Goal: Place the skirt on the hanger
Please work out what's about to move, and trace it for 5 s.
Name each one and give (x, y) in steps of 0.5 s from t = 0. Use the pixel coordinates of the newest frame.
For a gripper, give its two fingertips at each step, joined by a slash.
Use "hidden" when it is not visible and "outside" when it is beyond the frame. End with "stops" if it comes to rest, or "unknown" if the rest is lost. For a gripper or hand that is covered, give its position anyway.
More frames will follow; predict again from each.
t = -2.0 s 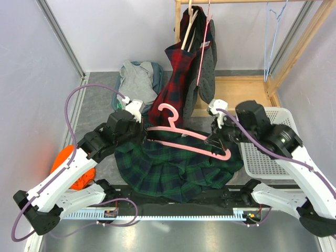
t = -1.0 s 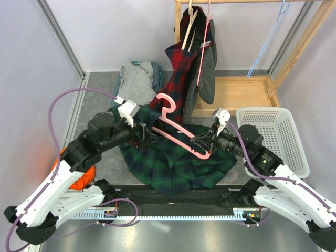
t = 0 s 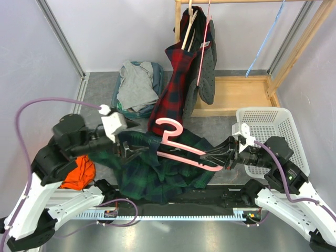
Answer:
pink plastic hanger: (172, 148) (171, 156) (168, 152) (167, 149) (168, 153) (169, 152) (172, 153) (174, 157) (169, 152) (156, 136) (152, 133)
green plaid skirt: (155, 165) (151, 170) stops
robot's left gripper: (141, 124)/(149, 146) (152, 147)/(153, 157) (148, 143)/(151, 152) (147, 141)/(151, 149) (150, 144)/(154, 152) (150, 145)/(154, 153) (149, 142)/(154, 155) (156, 151)/(158, 163) (158, 155)/(158, 156) (143, 142)/(144, 142) (142, 140)/(143, 141)
robot's right gripper: (200, 154)/(200, 154) (200, 159)/(200, 159) (201, 151)/(203, 143) (187, 147)/(193, 132) (178, 154)/(179, 138) (174, 150)/(174, 150) (180, 152)/(180, 152) (181, 155)/(181, 155) (182, 156)/(181, 152) (189, 144)/(197, 131) (184, 155)/(195, 152)

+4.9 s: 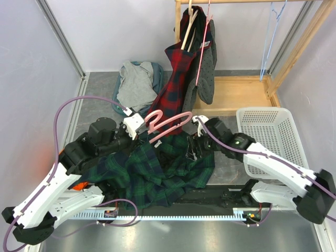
pink plastic hanger: (153, 133) (151, 132) (150, 132) (157, 142) (163, 142) (163, 139) (163, 138) (170, 140) (183, 134) (186, 137) (184, 148)
green plaid skirt: (150, 170) (150, 170) (153, 171) (162, 166) (167, 162) (168, 160) (169, 159) (170, 158) (171, 158) (172, 160) (176, 165)
robot's left gripper: (142, 140)/(143, 141) (141, 141)/(142, 141) (140, 140)/(141, 141) (144, 150)/(145, 151) (149, 152)/(149, 153) (149, 145)/(150, 146) (150, 147)/(150, 148) (155, 149)/(156, 150) (175, 144)/(175, 145) (170, 133)/(171, 134) (169, 155)/(169, 156)
robot's right gripper: (187, 156)/(197, 150) (177, 155)/(185, 154) (192, 160)/(192, 160) (204, 135)/(204, 135) (213, 124)/(213, 124) (219, 122)/(219, 122) (220, 123)/(220, 123) (211, 120)/(211, 120) (198, 128)/(198, 128) (206, 119)/(206, 119) (198, 143)/(203, 140)

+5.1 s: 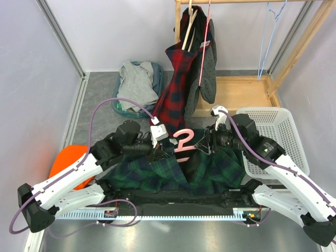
pink plastic hanger: (184, 150) (182, 148) (182, 154) (185, 152) (191, 149) (191, 134) (180, 142) (176, 149) (175, 154) (170, 158) (176, 155)
green plaid skirt: (177, 166) (177, 166) (177, 168) (177, 168) (179, 166) (184, 154) (178, 162) (176, 166) (176, 169) stops
robot's left gripper: (169, 154)/(170, 155) (168, 154)/(169, 155) (167, 156)/(167, 157) (161, 148)/(164, 153) (151, 140)/(159, 150) (133, 113)/(148, 130) (148, 115)/(157, 139) (169, 142)/(171, 152) (169, 155)/(169, 155) (161, 160)/(161, 161) (159, 157)/(159, 160)
robot's right gripper: (195, 146)/(201, 141) (189, 149)/(195, 138) (177, 149)/(177, 149) (180, 148)/(180, 147) (185, 145)/(185, 145) (187, 125)/(187, 125) (175, 133)/(175, 133) (174, 147)/(174, 146) (175, 149)/(175, 148) (184, 165)/(183, 148) (178, 159)/(178, 159)

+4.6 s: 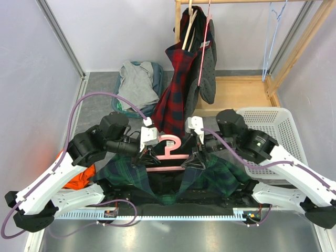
pink plastic hanger: (168, 159) (180, 153) (192, 147) (216, 132) (239, 116) (237, 111) (231, 117) (229, 129) (230, 134) (222, 137) (209, 139)
green plaid skirt: (173, 173) (176, 168) (179, 162) (196, 155) (213, 147) (215, 154) (214, 161) (210, 164) (208, 165) (200, 168) (187, 172)
red plaid garment: (178, 78) (179, 78) (180, 77) (182, 77) (185, 77) (184, 78) (183, 78) (185, 75) (188, 71) (186, 73) (179, 80)
robot's left gripper: (160, 161)/(160, 162) (157, 142)/(161, 161) (151, 121)/(164, 137) (153, 119)/(168, 134) (161, 120)/(174, 134) (160, 120)/(173, 134) (165, 122)/(179, 135) (184, 135)/(196, 145) (198, 132)/(210, 141) (178, 145)/(192, 152) (155, 153)/(170, 152)
robot's right gripper: (182, 165)/(181, 149) (181, 158)/(181, 158) (200, 157)/(201, 156) (218, 148)/(219, 148) (238, 129)/(238, 130) (243, 105)/(244, 105) (231, 130)/(232, 130) (227, 150)/(228, 150) (232, 151)/(233, 151) (221, 153)/(222, 153) (212, 148)/(212, 148)

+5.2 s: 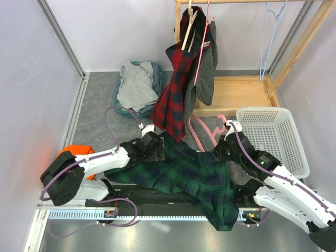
pink plastic hanger: (209, 139) (207, 142) (205, 144) (205, 144) (204, 144) (203, 143) (202, 143) (200, 145) (192, 148) (180, 151) (168, 153)
green plaid skirt: (184, 173) (178, 174) (176, 173) (176, 172) (176, 172) (175, 173) (173, 173) (173, 170) (171, 171) (169, 173) (167, 175)
red plaid garment: (178, 80) (181, 77) (183, 74) (184, 73) (183, 73) (182, 74) (181, 75) (179, 74) (177, 76) (173, 79) (170, 82)
robot's left gripper: (150, 156)/(164, 155) (158, 137)/(175, 136) (161, 134)/(176, 134) (160, 131)/(175, 130) (168, 129)/(168, 129) (163, 128)/(163, 128) (155, 126)/(155, 126) (150, 119)/(150, 119) (150, 117)/(150, 117) (144, 132)/(144, 132) (140, 140)/(140, 140)
robot's right gripper: (213, 151)/(214, 151) (208, 155)/(209, 155) (208, 157)/(208, 157) (207, 158)/(208, 158) (207, 158)/(208, 158) (204, 157)/(205, 157) (205, 156)/(206, 156) (203, 160)/(203, 159) (199, 164)/(200, 164) (192, 169)/(192, 169) (177, 167)/(178, 167)

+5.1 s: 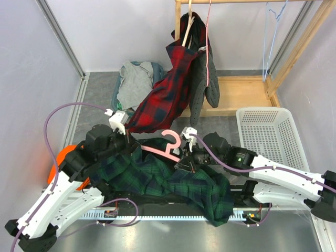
pink plastic hanger: (166, 154) (165, 152) (165, 148) (165, 143) (165, 146) (165, 147) (163, 148) (160, 146) (164, 140) (170, 147) (173, 158)
green plaid skirt: (167, 176) (167, 175) (164, 171) (160, 167) (162, 170) (162, 171) (162, 170) (166, 167) (168, 161) (171, 167) (172, 177)
red plaid garment: (169, 83) (178, 79) (185, 77) stops
robot's left gripper: (141, 142)/(141, 142) (140, 143)/(151, 147) (135, 134)/(149, 140) (117, 111)/(135, 117) (126, 135)/(135, 135) (125, 137)/(131, 137) (130, 133)/(130, 133) (144, 144)/(144, 144) (142, 138)/(149, 151) (126, 119)/(138, 138) (160, 141)/(161, 159)
robot's right gripper: (176, 165)/(176, 165) (175, 163)/(175, 163) (172, 158)/(172, 158) (173, 153)/(174, 152) (174, 159)/(174, 159) (173, 159)/(174, 158) (172, 161)/(172, 161) (167, 155)/(168, 154) (170, 150)/(171, 149) (179, 155)/(179, 154) (184, 167)/(184, 166)

